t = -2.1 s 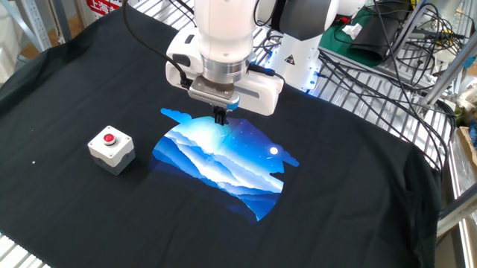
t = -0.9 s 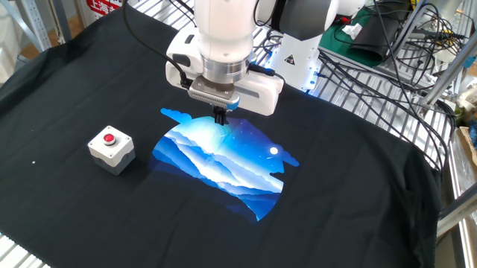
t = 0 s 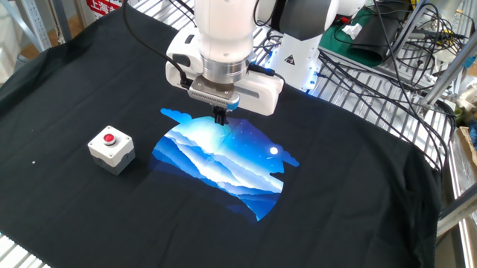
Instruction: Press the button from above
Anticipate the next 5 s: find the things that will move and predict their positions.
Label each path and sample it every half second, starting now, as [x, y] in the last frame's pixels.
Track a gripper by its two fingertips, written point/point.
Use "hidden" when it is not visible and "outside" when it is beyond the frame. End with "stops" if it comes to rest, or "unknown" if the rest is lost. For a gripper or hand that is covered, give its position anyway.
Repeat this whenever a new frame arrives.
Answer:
gripper: [221, 122]/[221, 122] [221, 122]/[221, 122] [221, 122]/[221, 122] [221, 122]/[221, 122] [221, 122]/[221, 122] [221, 122]/[221, 122] [221, 122]/[221, 122] [221, 122]/[221, 122] [221, 122]/[221, 122] [221, 122]/[221, 122] [203, 116]/[240, 128]

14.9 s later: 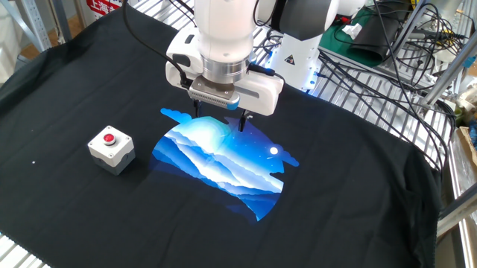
gripper: [203, 116]/[240, 128] [203, 116]/[240, 128] [199, 125]/[236, 139] [192, 135]/[229, 150] [173, 129]/[208, 143] [158, 124]/[193, 137] stops

